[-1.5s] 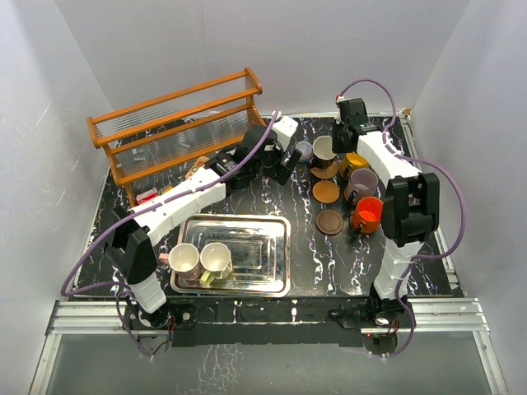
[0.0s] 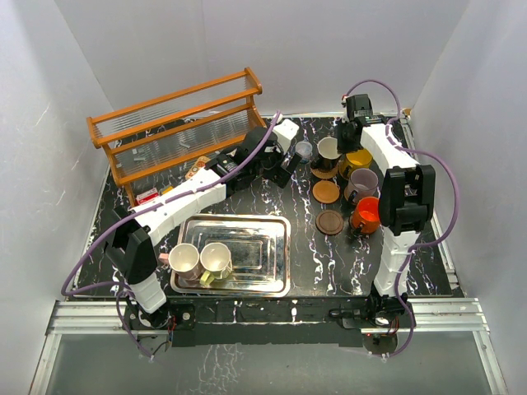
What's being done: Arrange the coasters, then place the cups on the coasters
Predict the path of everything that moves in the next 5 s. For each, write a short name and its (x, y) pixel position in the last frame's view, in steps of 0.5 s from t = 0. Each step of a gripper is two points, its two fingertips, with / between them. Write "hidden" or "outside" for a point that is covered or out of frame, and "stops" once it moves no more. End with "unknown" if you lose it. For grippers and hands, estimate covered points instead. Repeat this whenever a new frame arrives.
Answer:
light green mug: (216, 262) (216, 262) (216, 262) (216, 262) (216, 262) (216, 262) (216, 262) (216, 262) (216, 262) (216, 262) (231, 235)
robot's left gripper: (263, 154)/(289, 172) (263, 155)/(289, 172) (264, 155)/(289, 173) (263, 156)/(289, 174) (263, 156)/(288, 174) (262, 160)/(284, 181) (231, 184)/(247, 209) (206, 222)/(217, 244) (208, 239)/(214, 250) (212, 247)/(215, 252) (222, 240)/(223, 242)
robot's right gripper: (340, 152)/(342, 152) (339, 151)/(341, 151) (339, 152)/(342, 152) (339, 153)/(342, 153) (336, 149)/(342, 148) (332, 142)/(347, 141) (328, 136)/(354, 130) (328, 167)/(352, 154) (328, 173)/(352, 159) (328, 172)/(352, 159) (324, 170)/(347, 156)

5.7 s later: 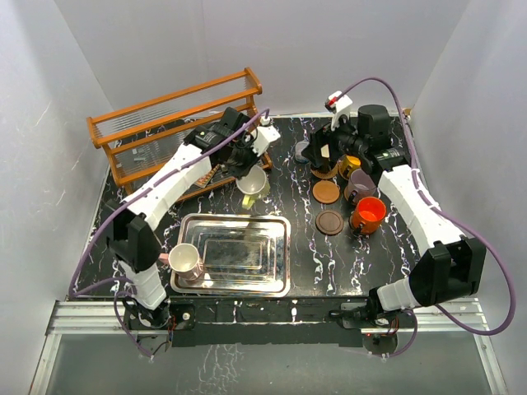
light green mug: (254, 184) (273, 171) (286, 167) (291, 167) (297, 168) (310, 171) (318, 174) (321, 175) (323, 177) stops
robot's left gripper: (246, 172)/(248, 174) (265, 156)/(266, 158) (277, 157)/(279, 159) (281, 158)/(283, 159) (283, 158)/(285, 159) (287, 158)/(292, 161) (284, 151)/(294, 160) (282, 157)/(292, 166) stops
robot's right gripper: (303, 151)/(324, 137) (290, 155)/(308, 147) (297, 159)/(312, 154) (301, 158)/(311, 155) (301, 159)/(306, 158) (309, 162)/(312, 161) (330, 161)/(332, 161) (331, 160)/(333, 159) (332, 169)/(334, 169) (340, 167)/(342, 168) (339, 168)/(341, 169)

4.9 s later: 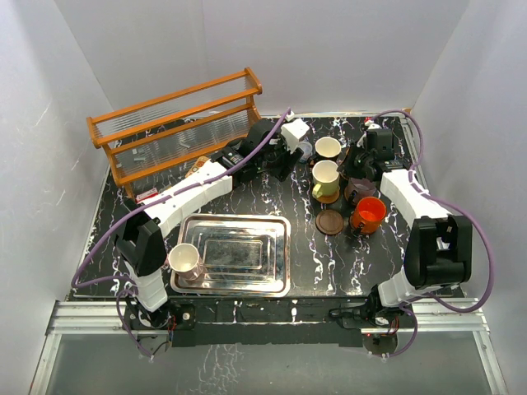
robot's left gripper: (282, 159)/(293, 169) (283, 159)/(294, 169) (283, 159)/(294, 170) (282, 159)/(294, 170) (281, 160)/(293, 172) (281, 162)/(292, 174) (281, 162)/(292, 174) (266, 171)/(275, 187) (203, 193)/(213, 213) (181, 230)/(188, 247) (183, 246)/(186, 254)
robot's right gripper: (339, 169)/(341, 169) (340, 169)/(341, 169) (340, 170)/(342, 170) (340, 168)/(343, 169) (339, 170)/(345, 171) (339, 170)/(344, 170) (340, 169)/(345, 169) (341, 163)/(351, 163) (326, 174)/(345, 165) (322, 178)/(340, 164) (322, 183)/(340, 169)

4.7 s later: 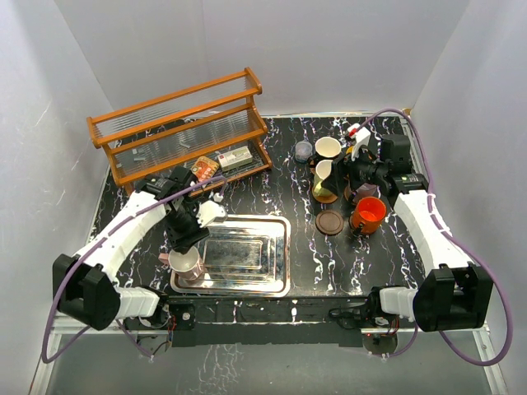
pink mug: (184, 262) (187, 262) (192, 250) (200, 229) (208, 209) (234, 180) (262, 165) (275, 160) (280, 160) (283, 161) (289, 163)
robot's left gripper: (181, 241)/(186, 252) (185, 246)/(188, 253) (186, 247)/(186, 249) (187, 230)/(187, 232) (202, 197)/(203, 200) (226, 171)/(228, 173) (253, 154)/(255, 155) (266, 152)/(268, 153) (267, 151)/(270, 152) (274, 153)/(276, 154) (277, 150)/(281, 151)
robot's right gripper: (322, 182)/(340, 169) (321, 185)/(339, 172) (321, 186)/(340, 173) (322, 183)/(344, 170) (324, 171)/(348, 158) (313, 157)/(337, 142) (294, 150)/(318, 135) (288, 149)/(307, 139) (290, 152)/(306, 146) (293, 154)/(303, 151) (300, 155)/(302, 154)

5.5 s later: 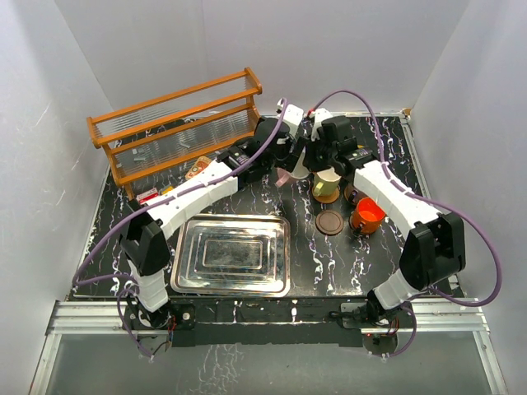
pink mug: (295, 166) (311, 195) (329, 212) (337, 212) stops
robot's left gripper: (268, 142)/(292, 154) (262, 137)/(290, 153) (256, 134)/(283, 151) stops
robot's right gripper: (305, 162)/(307, 161) (316, 187)/(319, 186) (340, 203)/(342, 202) (351, 207)/(353, 206) (348, 206)/(351, 205) (347, 208)/(350, 207) (347, 208)/(349, 207) stops

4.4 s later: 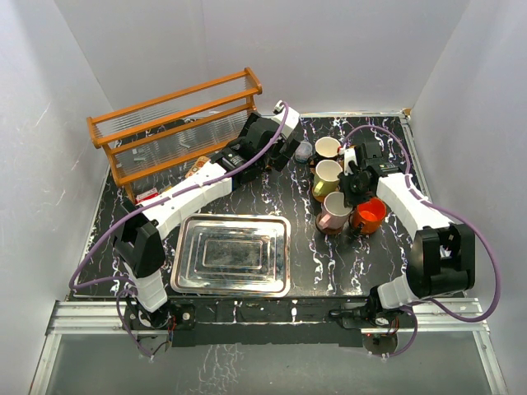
robot's left gripper: (253, 134)/(280, 151) (253, 134)/(280, 151) (253, 136)/(279, 153) (253, 137)/(279, 154) (252, 137)/(278, 155) (252, 137)/(278, 156) (248, 139)/(273, 158) (212, 124)/(242, 138) (179, 123)/(211, 131) (153, 117)/(190, 125) (170, 131)/(203, 141)
robot's right gripper: (346, 205)/(348, 204) (344, 205)/(347, 204) (344, 204)/(346, 203) (344, 205)/(346, 204) (342, 205)/(346, 203) (340, 198)/(349, 194) (334, 159)/(363, 149) (339, 135)/(371, 129) (338, 115)/(372, 110) (342, 129)/(376, 122) (347, 136)/(382, 127)

